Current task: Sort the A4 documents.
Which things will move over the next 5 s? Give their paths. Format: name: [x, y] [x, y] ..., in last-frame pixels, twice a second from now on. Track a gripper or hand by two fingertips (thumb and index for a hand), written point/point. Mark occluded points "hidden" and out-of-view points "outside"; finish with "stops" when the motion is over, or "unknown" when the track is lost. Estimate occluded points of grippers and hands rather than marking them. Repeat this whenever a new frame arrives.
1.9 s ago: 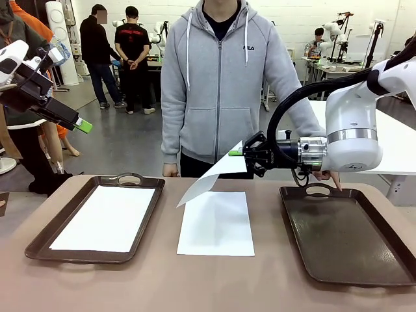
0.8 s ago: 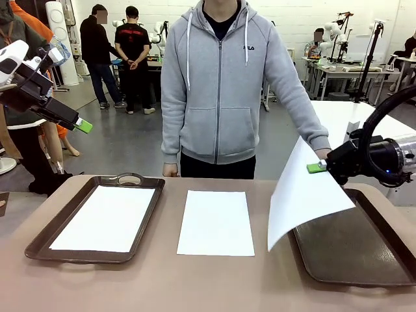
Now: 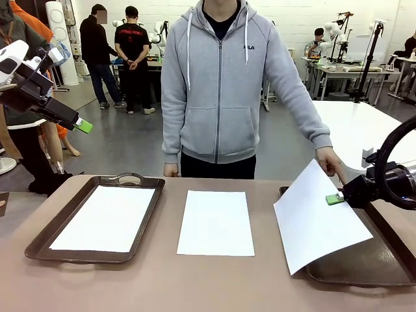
white paper sheet: [317, 218] [322, 224] [333, 226] [340, 229] [335, 229] [334, 230] stops
hand on the left: [176, 177]/[172, 178] [176, 177]/[172, 178] [177, 177]/[173, 178] [180, 176]/[175, 178] [183, 176]/[178, 178] [184, 176]/[180, 178] [186, 176]/[181, 178] [190, 176]/[185, 177] [193, 175]/[188, 177] stops
hand on the right: [330, 173]/[346, 185] [332, 173]/[348, 186] [334, 172]/[350, 185] [337, 173]/[353, 185] [339, 174]/[355, 186] [339, 174]/[356, 186] [340, 174]/[356, 186] [343, 175]/[361, 187] [347, 177]/[365, 190] stops
robot's right gripper: [326, 202]/[326, 202] [338, 213]/[338, 213] [353, 220]/[353, 220] [358, 227]/[357, 227] [353, 225]/[353, 225] [357, 227]/[351, 223] [369, 227]/[352, 217] [383, 224]/[361, 213] stops

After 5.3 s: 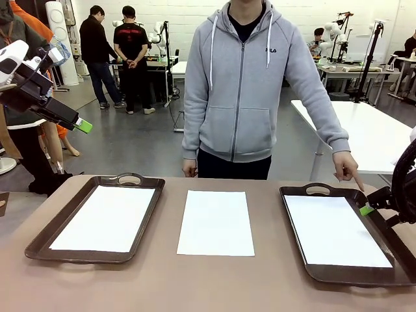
white paper sheet: [216, 224] [216, 224] [216, 224] [216, 224] [216, 224] [216, 224] [216, 224] [216, 223] [218, 194] [220, 159] [226, 164]
hand on the left: [193, 175]/[188, 177] [192, 175]/[187, 177] [190, 176]/[186, 177] [185, 177]/[180, 178] [179, 177]/[175, 179] [185, 176]/[178, 178] [181, 169]/[178, 176] [189, 187]/[183, 190] [194, 174]/[188, 175] [197, 150]/[192, 153] [198, 151]/[193, 153]
hand on the right: [345, 177]/[363, 191] [344, 176]/[363, 189] [291, 155]/[295, 160] [272, 166]/[276, 170] [258, 177]/[262, 179] [255, 173]/[258, 178] [252, 171]/[253, 180] [247, 183]/[247, 193] [246, 170]/[249, 178] [246, 151]/[253, 154] [248, 151]/[255, 154]
robot's right gripper: [384, 224]/[361, 213] [394, 189]/[376, 188] [380, 149]/[384, 158] [366, 129]/[372, 143] [355, 144]/[354, 154] [358, 141]/[355, 146] stops

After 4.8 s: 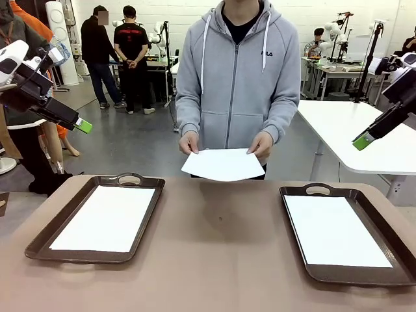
white paper sheet: [223, 164] [229, 162] [225, 155] [229, 150] [228, 151] [226, 151] [224, 148] [219, 142] [220, 140] stops
hand on the left: [197, 153]/[192, 155] [200, 148]/[195, 151] [200, 143]/[195, 146] [138, 160]/[125, 169] [123, 163]/[106, 174] [124, 162]/[105, 173] [121, 161]/[101, 173] stops
hand on the right: [248, 153]/[254, 156] [249, 148]/[256, 151] [249, 145]/[256, 148] [254, 143]/[261, 145] [254, 143]/[262, 146] [253, 143]/[261, 146] [249, 140]/[259, 142] [246, 137]/[255, 139] [246, 135]/[255, 138] [245, 133]/[255, 136] [243, 132]/[253, 136]
robot's left gripper: [89, 129]/[75, 127] [89, 129]/[75, 127] [89, 129]/[75, 127] [89, 129]/[75, 127] [89, 129]/[75, 127] [89, 129]/[75, 127] [89, 129]/[75, 127] [95, 131]/[81, 132] [127, 129]/[114, 143] [156, 127]/[148, 151] [175, 120]/[169, 147]

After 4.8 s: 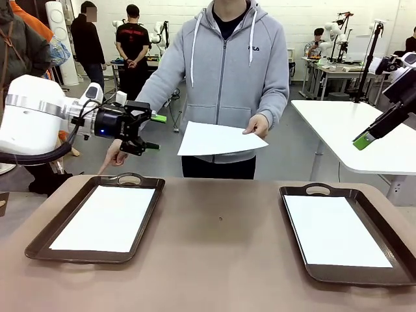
white paper sheet: [218, 139] [216, 138] [216, 139] [216, 140] [219, 141] [221, 142] [223, 145] [221, 149] [208, 154] stops
hand on the right: [244, 133]/[254, 136] [242, 132]/[252, 135] [242, 132]/[252, 136] [242, 133]/[252, 136] [244, 134]/[253, 138] [245, 135]/[255, 138] [246, 131]/[256, 136] [249, 136]/[252, 140] [249, 147]/[250, 150] [255, 167]/[258, 169] [256, 176]/[260, 178]
robot's left gripper: [166, 121]/[160, 147] [183, 121]/[179, 148] [189, 119]/[186, 147] [197, 125]/[195, 152] [199, 129]/[198, 144] [200, 135]/[199, 138] stops

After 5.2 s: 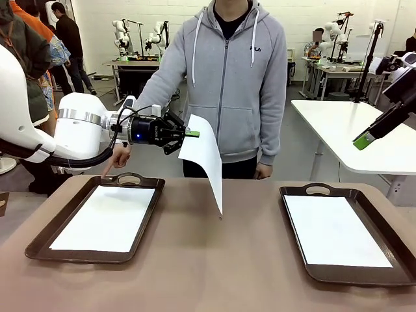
white paper sheet: [205, 154] [206, 155] [177, 171] [155, 183] [134, 194] [116, 203] [111, 210] [108, 215] [107, 217] [106, 219] [105, 220]
hand on the left: [122, 163]/[102, 177] [122, 164]/[103, 179] [121, 164]/[102, 179] [121, 164]/[102, 177] [120, 163]/[103, 176] [120, 163]/[102, 174] [118, 163]/[101, 173] [117, 163]/[99, 174] [116, 163]/[98, 176] [114, 162]/[98, 175] [135, 162]/[125, 171]
robot's left gripper: [199, 135]/[199, 136] [199, 136]/[199, 136] [175, 149]/[175, 149] [138, 165]/[138, 165] [121, 183]/[121, 183] [100, 186]/[100, 187] [97, 198]/[97, 198] [88, 203]/[88, 203] [92, 205]/[88, 207] [92, 197]/[77, 206] [90, 191]/[71, 200]

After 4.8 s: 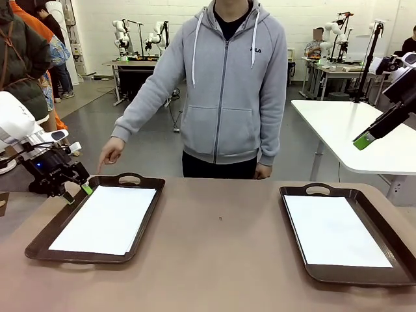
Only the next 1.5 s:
hand on the left: [112, 161]/[98, 174] [170, 164]/[165, 168] [175, 168]/[171, 171] [180, 172]/[176, 174]

